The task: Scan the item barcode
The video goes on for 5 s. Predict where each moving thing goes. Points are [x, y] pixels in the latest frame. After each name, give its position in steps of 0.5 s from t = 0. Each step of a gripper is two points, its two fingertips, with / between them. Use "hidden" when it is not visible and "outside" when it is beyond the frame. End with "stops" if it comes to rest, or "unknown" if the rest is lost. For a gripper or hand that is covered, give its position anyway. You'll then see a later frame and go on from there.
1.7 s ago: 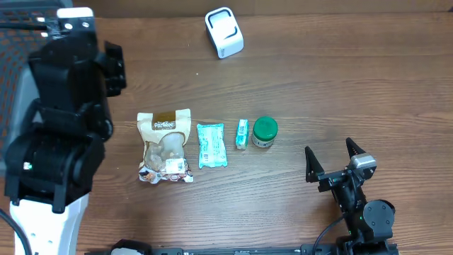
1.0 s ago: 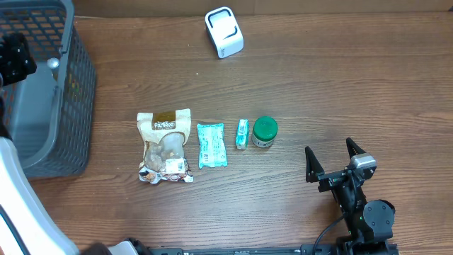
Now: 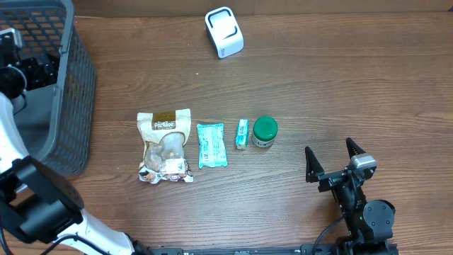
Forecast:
yellow bottle with silver cap: [66, 79] [66, 79] [66, 79] [66, 79] [66, 79] [64, 77] [33, 46] [50, 50] [127, 81] [185, 98] [221, 105]
robot's left gripper: [34, 70]/[63, 62] [53, 74]/[82, 68] [52, 75]/[84, 69] [52, 75]/[83, 68] [62, 72]/[79, 69] [60, 72]/[70, 69] [2, 31]/[15, 25] [3, 39]/[19, 33] [117, 76]/[129, 74] [195, 84]/[206, 83] [224, 87]/[234, 87]

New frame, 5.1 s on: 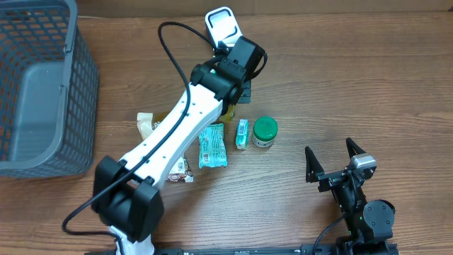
robot's left gripper: [224, 89]/[234, 89] [227, 91]/[237, 90] [224, 96]/[240, 95] [224, 94]/[245, 93] [168, 73]/[202, 67] [106, 88]/[144, 75] [93, 97]/[131, 83] stops

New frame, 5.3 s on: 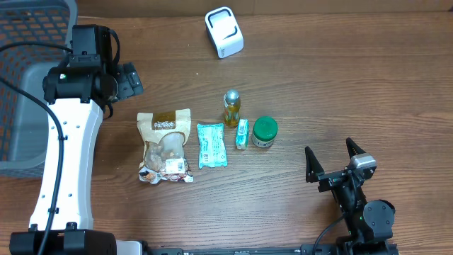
robot's right gripper: [310, 148]/[346, 140] [310, 148]/[346, 140] [310, 148]/[346, 140] [310, 148]/[346, 140] [310, 148]/[346, 140] [301, 155]/[334, 143] [312, 156]/[348, 144] [318, 142]/[357, 132] [287, 124]/[316, 122] [270, 130]/[293, 136] [266, 128]/[297, 138]

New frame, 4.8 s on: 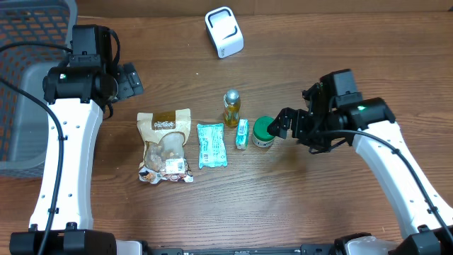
robot's right gripper: [270, 131]/[300, 141] [262, 126]/[293, 136] [261, 126]/[293, 136] [262, 126]/[293, 136] [262, 126]/[293, 136] [261, 126]/[293, 136] [258, 118]/[288, 128] [260, 119]/[288, 132] [263, 120]/[289, 137] [254, 121]/[281, 137] [254, 125]/[281, 141]

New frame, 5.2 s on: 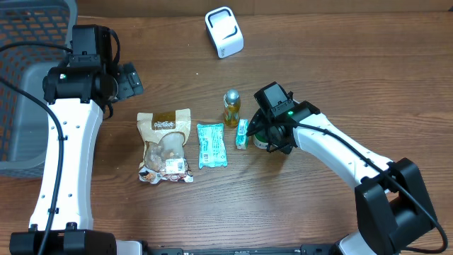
jar with green lid: [265, 133] [273, 137] [281, 140] [287, 143] stops
robot's right gripper: [256, 129]/[279, 142] [258, 137]/[280, 144] [275, 140]/[297, 145] [276, 141]/[310, 146] [276, 140]/[307, 146] [275, 141]/[306, 147] [275, 140]/[304, 146] [275, 140]/[304, 145] [275, 141]/[303, 145] stops

